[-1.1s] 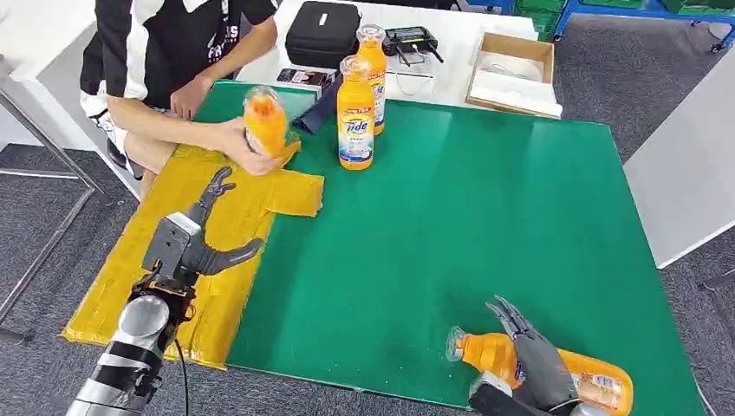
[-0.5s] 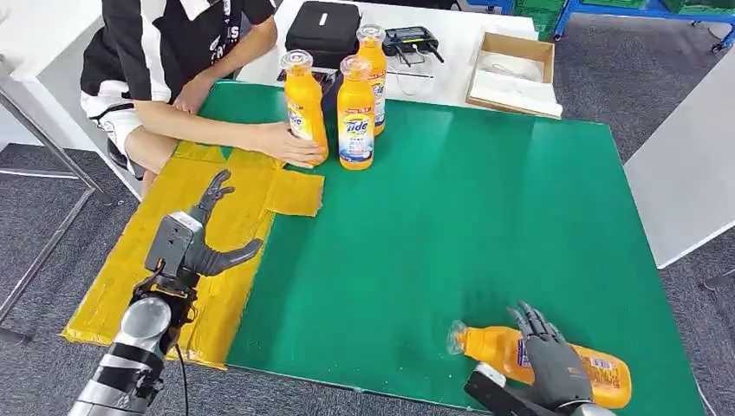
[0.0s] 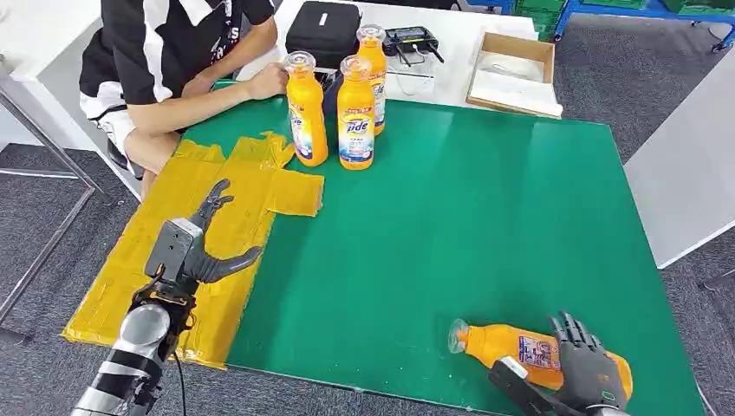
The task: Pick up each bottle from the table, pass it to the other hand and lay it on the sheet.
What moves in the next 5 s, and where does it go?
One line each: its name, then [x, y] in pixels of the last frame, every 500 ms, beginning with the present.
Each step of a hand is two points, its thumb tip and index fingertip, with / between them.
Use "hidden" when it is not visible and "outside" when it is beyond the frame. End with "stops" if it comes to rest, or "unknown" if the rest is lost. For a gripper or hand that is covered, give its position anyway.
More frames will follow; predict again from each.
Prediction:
orange detergent bottle: [544, 357] [543, 358] [536, 342] [496, 270] [491, 201] [405, 187] [350, 215] [349, 214] [342, 215] [334, 216] [243, 196]
left robot hand: [261, 248]/[227, 182] [260, 249]/[227, 182] [262, 246]/[227, 179] [268, 253]/[240, 183] [350, 298]/[357, 203] [389, 276]/[376, 179] [388, 240]/[367, 154] [387, 239]/[365, 156] [381, 232]/[358, 166] [376, 224]/[350, 176] [271, 221]/[284, 179]
right robot hand: [540, 383]/[554, 318] [546, 384]/[562, 325] [548, 378]/[565, 328] [517, 315]/[531, 251] [472, 244]/[520, 201] [393, 233]/[435, 190] [363, 262]/[378, 201] [359, 262]/[376, 203] [353, 265]/[369, 201] [346, 268]/[363, 199] [442, 265]/[498, 179]

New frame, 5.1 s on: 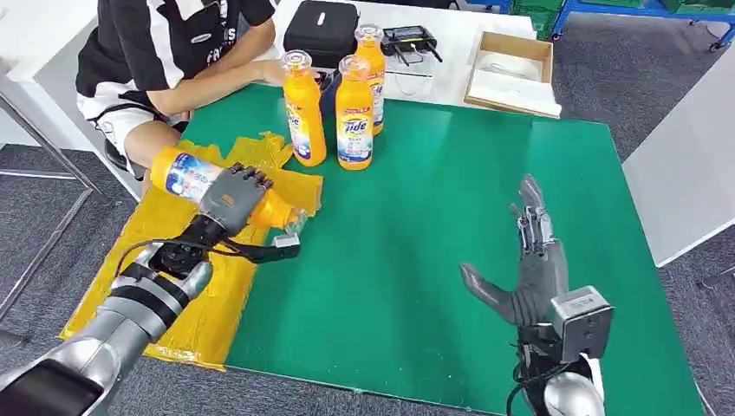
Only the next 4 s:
orange detergent bottle: [223, 192] [225, 221] [230, 225] [232, 226] [239, 226] [254, 229] [264, 235] [275, 241] [281, 245]
left robot hand: [248, 221]/[270, 182] [248, 239]/[265, 209] [251, 242]/[267, 211] [253, 242]/[268, 211] [256, 244]/[274, 207] [263, 246]/[281, 198] [265, 245]/[277, 192] [267, 243]/[272, 186] [269, 242]/[270, 183]
right robot hand: [464, 267]/[528, 177] [511, 278]/[571, 191] [503, 280]/[572, 194] [500, 280]/[573, 195] [500, 281]/[572, 198] [499, 284]/[569, 204] [497, 286]/[566, 207] [495, 289]/[563, 211] [494, 291]/[560, 213]
human hand on the left: [283, 66]/[294, 78] [284, 66]/[296, 77] [284, 66]/[296, 78] [284, 66]/[296, 78] [281, 64]/[290, 78] [276, 82]/[278, 99] [272, 133]/[267, 153] [268, 184]/[256, 206] [265, 215]/[249, 238]

